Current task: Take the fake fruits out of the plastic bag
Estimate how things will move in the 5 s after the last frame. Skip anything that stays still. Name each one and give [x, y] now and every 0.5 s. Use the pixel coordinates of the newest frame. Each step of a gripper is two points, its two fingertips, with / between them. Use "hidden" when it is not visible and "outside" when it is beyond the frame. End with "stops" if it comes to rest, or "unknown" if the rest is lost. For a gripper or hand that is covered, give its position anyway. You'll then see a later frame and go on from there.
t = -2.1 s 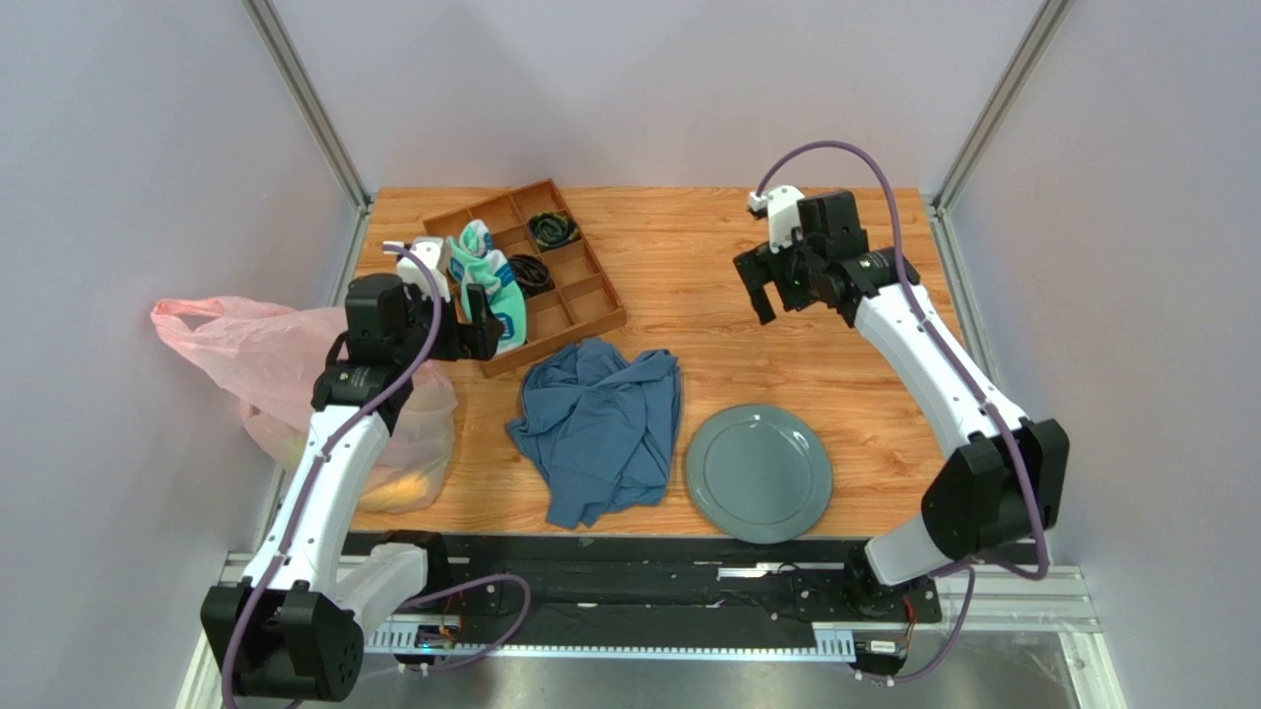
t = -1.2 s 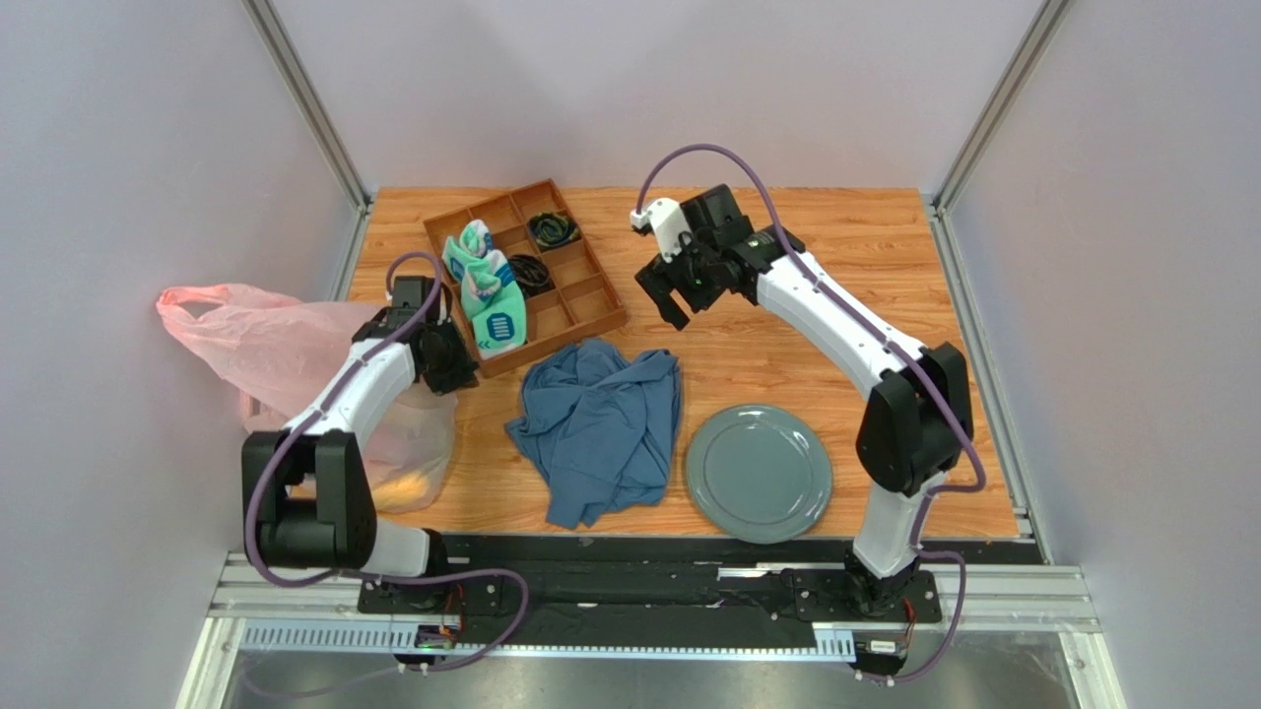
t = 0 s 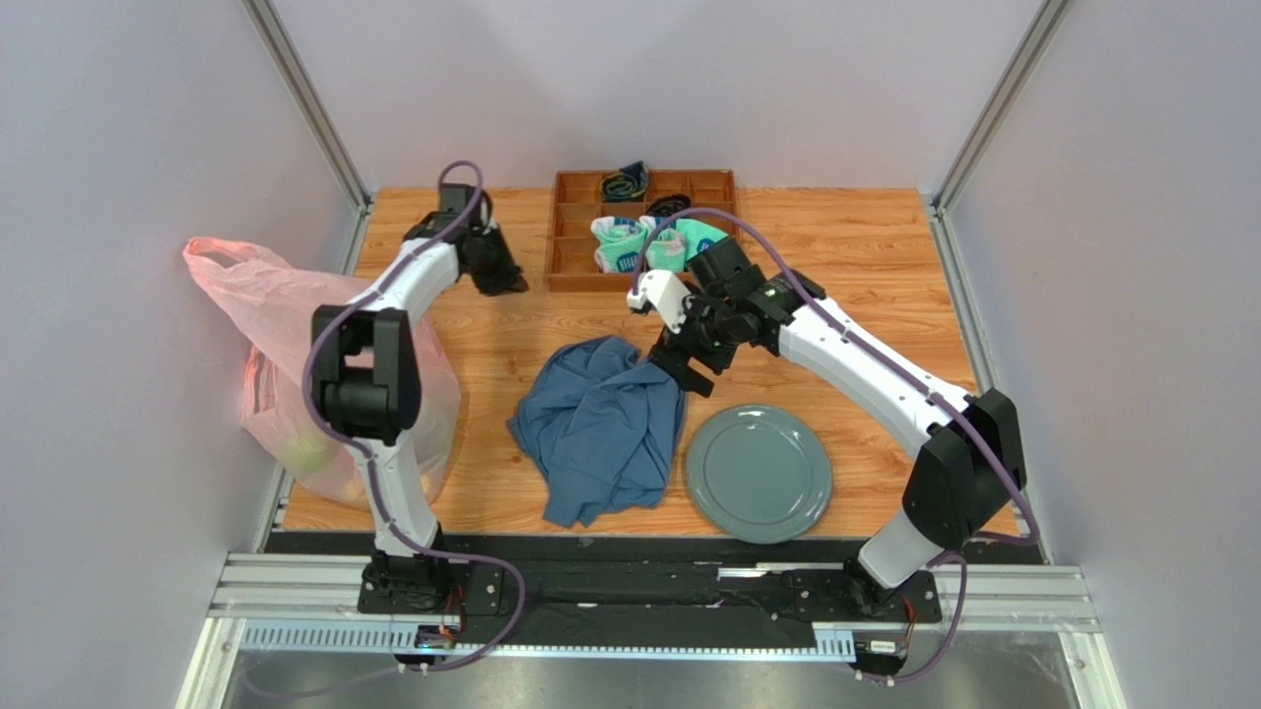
pink plastic bag: [335, 374] [335, 374] [335, 374] [335, 374] [340, 377] [354, 384] [358, 384] [388, 381] [505, 342] [497, 318] [496, 323]
blue cloth: [599, 427] [599, 427] [599, 425] [554, 372] [475, 285] [466, 278] [465, 278] [465, 278] hidden [465, 278] [465, 278]
yellow-green oval fruit: [305, 451] hidden hidden hidden hidden [321, 445] [321, 445] hidden [436, 347] [427, 362] [426, 360]
robot's left gripper: [529, 287]/[530, 286] [539, 339]/[572, 338] [576, 390]/[612, 406] [506, 297]/[506, 297] [469, 259]/[508, 254] [267, 243]/[340, 230] [253, 355]/[308, 318] [433, 278]/[433, 278] [579, 272]/[611, 274] [420, 222]/[474, 217] [398, 255]/[438, 242]
robot's right gripper: [683, 387]/[702, 344] [686, 388]/[706, 345] [696, 316]/[725, 275] [724, 353]/[753, 310] [725, 365]/[754, 322] [710, 352]/[739, 311] [686, 344]/[713, 302] [694, 344]/[724, 302] [736, 264]/[777, 229] [610, 265]/[643, 217] [514, 258]/[547, 211]

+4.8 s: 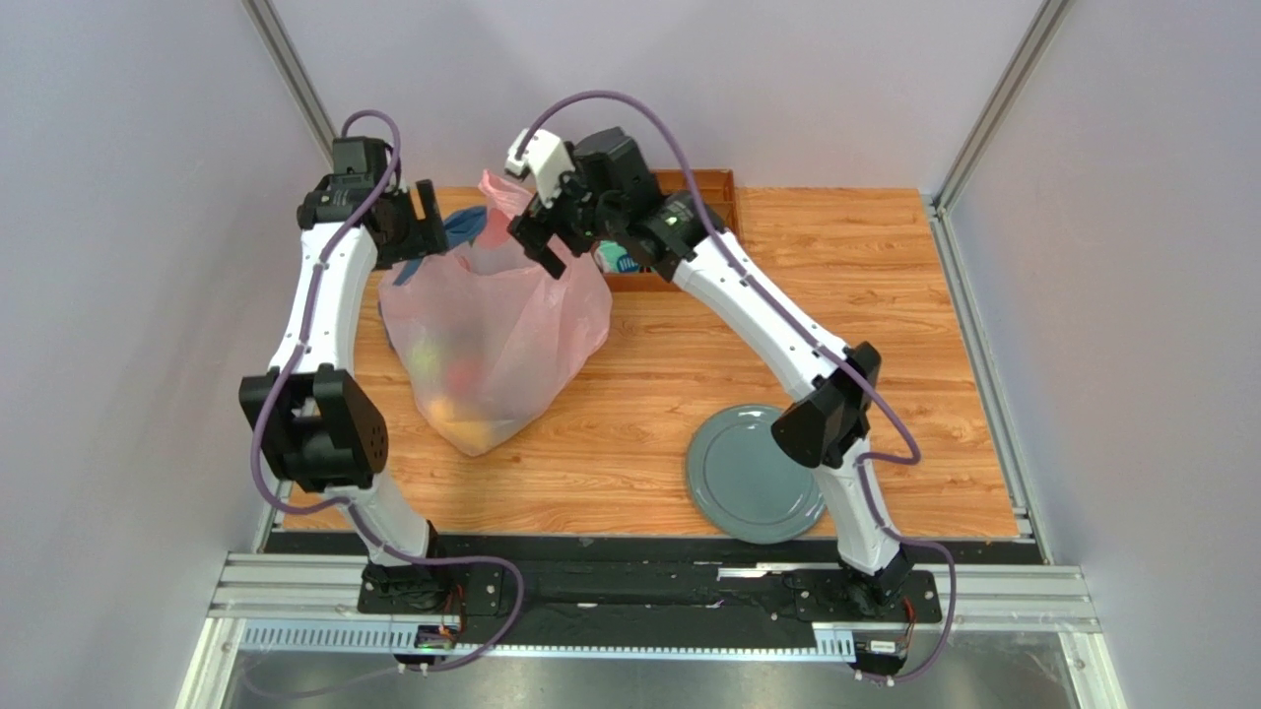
pink plastic bag: [495, 325] [498, 319] [502, 308] [609, 298] [618, 314] [617, 324] [626, 321] [617, 229] [633, 330] [631, 341] [630, 362]
green apple: hidden hidden hidden hidden hidden hidden hidden hidden [630, 337] hidden [633, 394]
yellow-green oval fruit: [426, 360] [428, 360] [431, 362] [546, 324] [559, 323] [560, 325] [569, 323] hidden hidden [615, 303] [625, 321]
red apple: [465, 374] [465, 374] [476, 371] [588, 328] [601, 331] [601, 331] [603, 329] [594, 265] [582, 336] stops
robot's left gripper: [394, 262]/[443, 249] [451, 240]/[451, 240] [464, 217]/[464, 217] [469, 288]/[469, 288] [526, 226]/[566, 229] [578, 246]/[619, 255] [600, 259]/[600, 259] [548, 140]/[548, 140] [531, 363]/[531, 363] [536, 355]/[536, 355] [535, 377]/[535, 377]
robot's right gripper: [529, 252]/[562, 203] [545, 207]/[559, 191] [561, 194]/[562, 193] [681, 232]/[681, 232] [694, 348]/[724, 319] [704, 346]/[734, 318] [711, 339]/[726, 325] [717, 175]/[718, 175] [732, 365]/[762, 348] [644, 315]/[651, 299] [678, 435]/[685, 418]

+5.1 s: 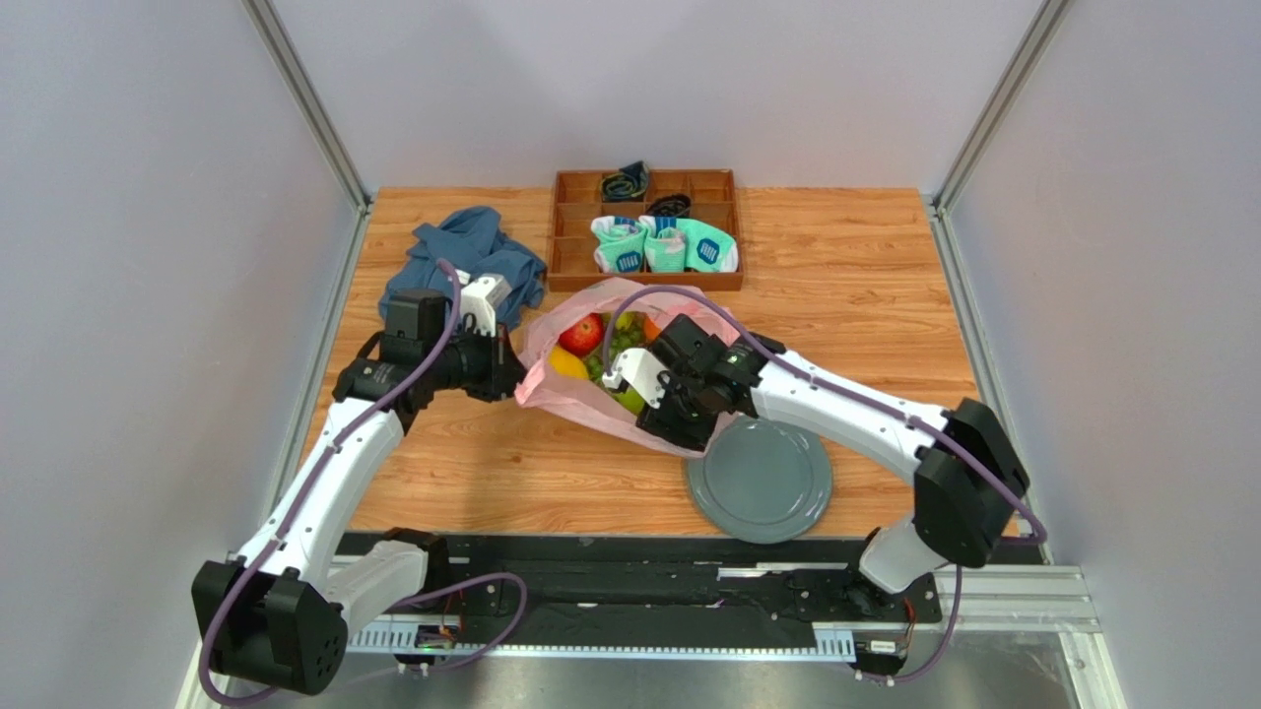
pink plastic bag: [630, 364] [630, 368] [620, 359] [616, 360] [617, 352] [624, 332] [623, 335] [618, 348] [616, 361] stops
green apple: [633, 394] [633, 386] hidden hidden [674, 329] [739, 437] [748, 455] [746, 460] [755, 475] [765, 474] [758, 460]
yellow-green oval fruit: [627, 323] hidden hidden hidden [593, 315] [591, 311] [595, 310] [599, 311] hidden hidden hidden
green grapes: [613, 354] [609, 370] [600, 381] [598, 379] [603, 363] [609, 349] [609, 350] stops
robot's left gripper: [535, 381]/[535, 381] [530, 389]/[530, 389] [526, 391]/[526, 391] [534, 401]/[534, 401] [537, 394]/[537, 394] [544, 366]/[544, 366] [542, 372]/[542, 372] [541, 399]/[541, 399] [533, 398]/[533, 398] [529, 402]/[529, 402] [539, 422]/[539, 422]
robot's right gripper: [681, 448]/[691, 421] [635, 392]/[651, 363] [622, 407]/[645, 374] [615, 409]/[634, 379] [635, 355]/[655, 318] [757, 473]/[758, 428] [737, 466]/[747, 423] [656, 341]/[674, 292] [627, 405]/[637, 385] [652, 360]/[668, 335] [645, 367]/[668, 331]

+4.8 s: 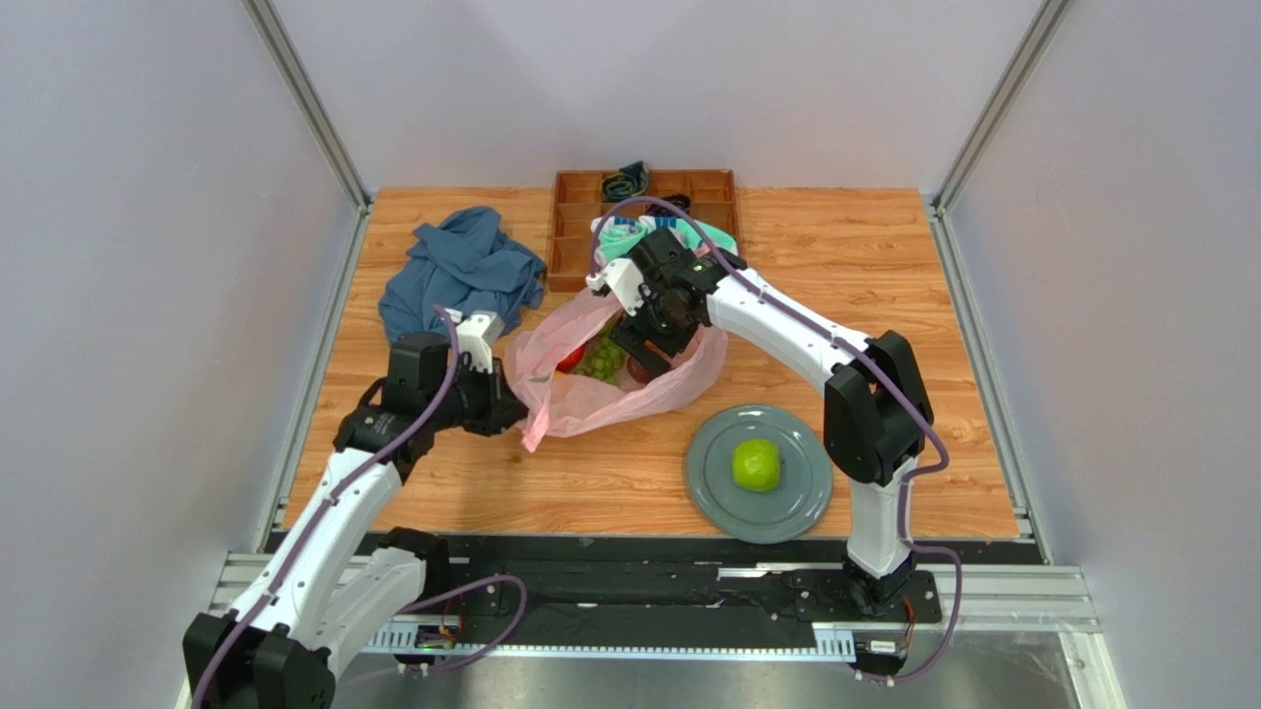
pink plastic bag: [613, 366] [619, 374] [624, 368] [623, 367] [623, 366] [641, 363] [644, 364] [634, 364] stops
orange: hidden [652, 331] [648, 325] [643, 326] [643, 326] [648, 340] [636, 341] [617, 339] [616, 333] stops
yellow-green oval fruit: hidden hidden hidden hidden hidden [617, 339] [618, 368] hidden hidden [621, 353] [622, 353]
robot's left gripper: [528, 411]/[528, 411] [552, 442]/[552, 442] [571, 460]/[571, 460] [576, 467]/[576, 467] [578, 468]/[578, 468] [587, 408]/[587, 408] [580, 382]/[580, 382] [556, 343]/[580, 362] [592, 348]/[609, 342] [605, 341]/[611, 328] [612, 334]/[613, 322]
robot's right gripper: [651, 372]/[673, 338] [654, 352]/[682, 312] [638, 343]/[665, 304] [633, 347]/[659, 311] [633, 337]/[654, 311] [646, 354]/[665, 328] [640, 355]/[650, 324] [614, 349]/[627, 327] [609, 345]/[622, 323] [614, 339]/[626, 314] [613, 344]/[628, 314]

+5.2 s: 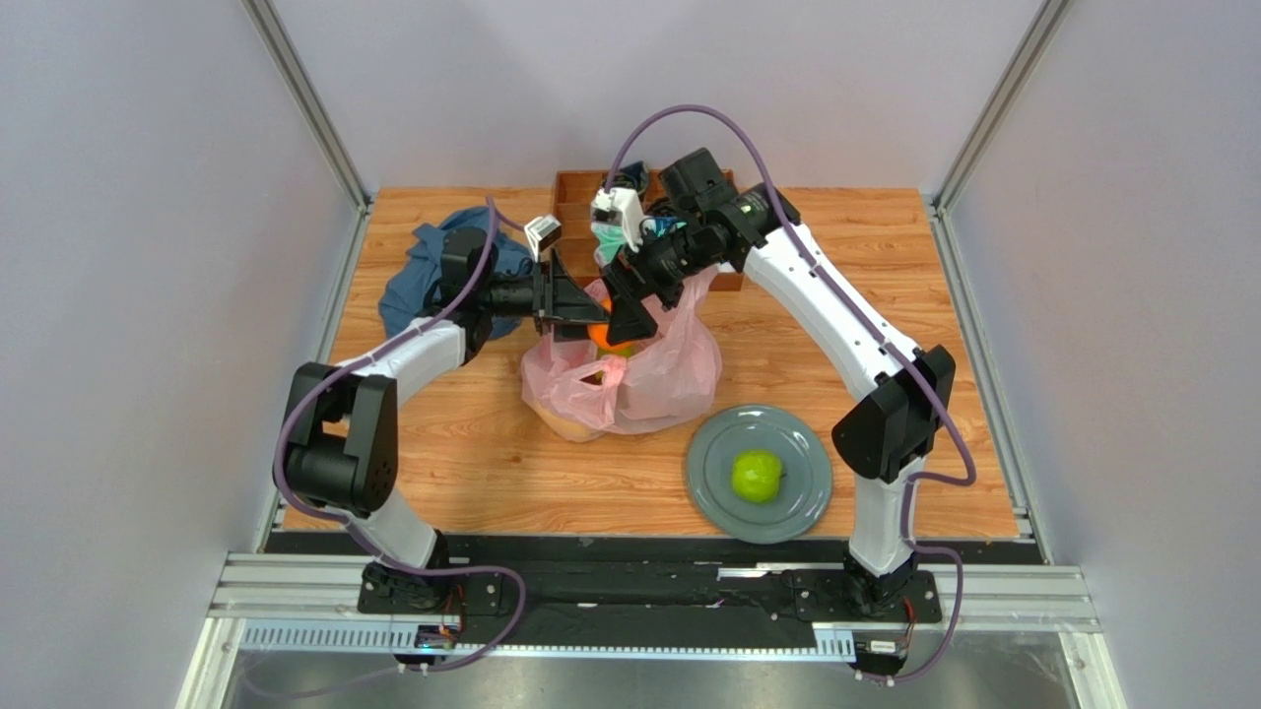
pink plastic bag: [627, 364] [634, 366] [633, 368] [633, 368] [641, 356] [642, 354] [642, 354] [642, 354] [642, 354] [615, 370] [607, 412]
orange: [611, 325] [585, 304] [583, 311] [591, 314] [786, 337] [808, 431] [784, 439] [774, 431] stops
robot's left gripper: [610, 330]/[612, 317] [583, 315]/[583, 299] [585, 320]/[583, 304] [584, 320]/[584, 304] [561, 320]/[579, 319] [558, 345]/[578, 342] [567, 372]/[596, 379] [605, 373]/[622, 409] [615, 390]/[620, 398] [540, 367]/[540, 367] [509, 419]/[509, 419]
robot's right gripper: [609, 340]/[628, 302] [615, 346]/[619, 281] [594, 340]/[594, 273] [597, 333]/[598, 288] [808, 306]/[840, 268] [815, 463]/[821, 426] [806, 439]/[814, 384] [796, 365]/[825, 307] [760, 360]/[793, 304] [615, 331]/[633, 286] [661, 489]/[670, 442]

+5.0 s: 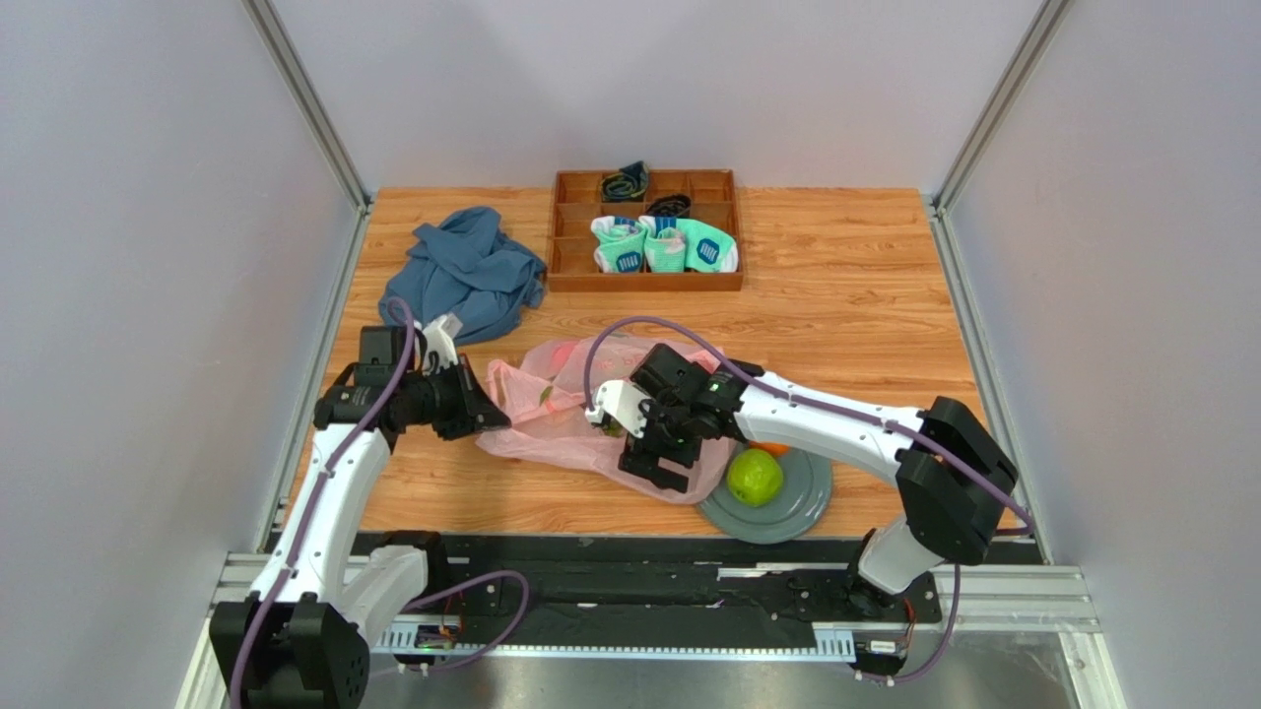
pink plastic bag: [607, 414] [618, 384] [606, 379] [601, 382] [598, 382] [595, 382] [597, 389] [594, 342] [584, 298] stops
yellow-green oval fruit: hidden hidden hidden hidden hidden hidden hidden [551, 287] [611, 318] [791, 407] [812, 463]
green grapes: [617, 423] [630, 390] hidden hidden hidden hidden [609, 401] [597, 386] hidden hidden hidden
robot's left gripper: [510, 421]/[510, 421] [514, 356]/[514, 356] [508, 389]/[508, 389] [495, 416]/[495, 416] [503, 431]/[503, 431] [506, 416]/[506, 416] [510, 392]/[510, 392] [517, 340]/[517, 340] [495, 253]/[495, 253] [496, 268]/[496, 268] [498, 281]/[498, 281]
robot's right gripper: [660, 486]/[670, 438] [575, 409]/[596, 370] [585, 392]/[612, 356] [593, 375]/[626, 338] [600, 382]/[626, 346] [601, 381]/[619, 349] [596, 380]/[613, 340] [543, 324]/[553, 300] [593, 320]/[603, 297] [806, 465]/[822, 427] [814, 488]/[828, 453]

